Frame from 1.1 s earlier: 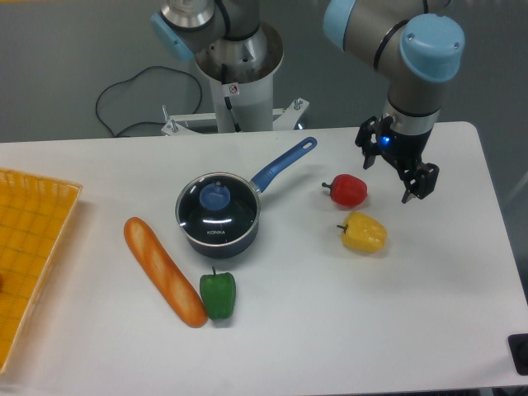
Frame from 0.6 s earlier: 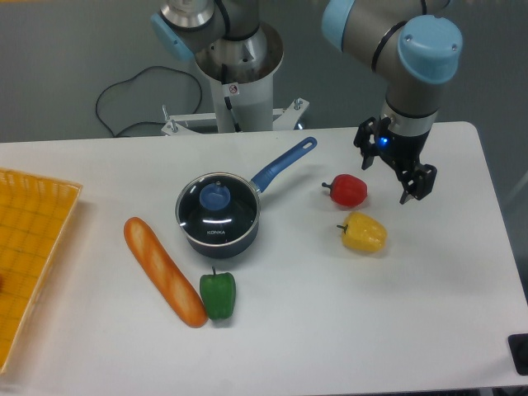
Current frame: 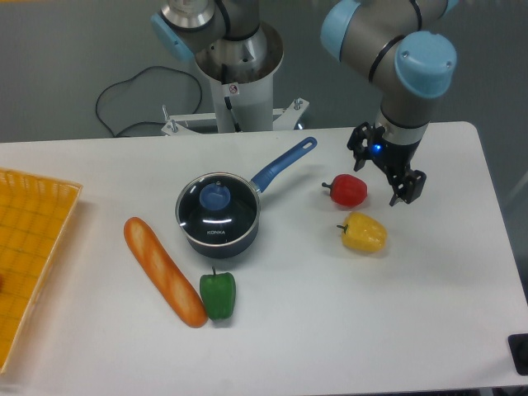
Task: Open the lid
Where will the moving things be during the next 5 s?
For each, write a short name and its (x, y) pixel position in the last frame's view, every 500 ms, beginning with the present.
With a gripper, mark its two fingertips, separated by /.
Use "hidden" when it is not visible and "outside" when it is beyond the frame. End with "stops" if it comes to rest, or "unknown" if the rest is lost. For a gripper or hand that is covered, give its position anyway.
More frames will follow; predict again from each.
gripper: (394, 200)/(361, 169) (384, 217)/(352, 184) (350, 219)/(312, 192) (317, 219)/(276, 196) (287, 212)/(245, 194) (256, 207)/(215, 191) (247, 205)/(208, 189) (242, 204)/(203, 188) (238, 204)/(200, 188) stops

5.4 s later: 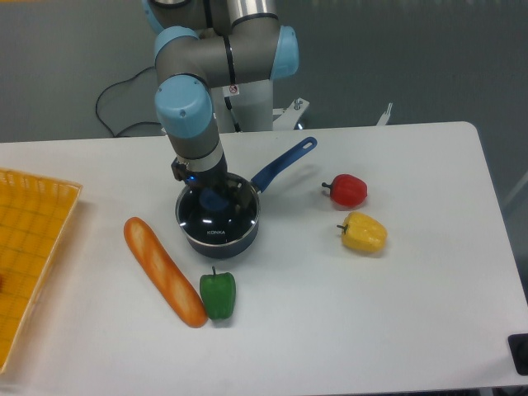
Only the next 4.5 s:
glass lid with blue knob: (218, 208) (218, 208) (218, 208) (219, 208) (219, 209) (219, 208) (222, 208) (240, 219) (268, 239) (282, 249)
gripper: (238, 207)/(200, 191) (236, 209)/(199, 193) (236, 209)/(199, 193) (234, 209)/(200, 194) (230, 208)/(205, 197) (229, 207)/(207, 198) (231, 206)/(209, 196) (249, 218)/(228, 205) (281, 241)/(260, 226) (296, 251)/(274, 235)

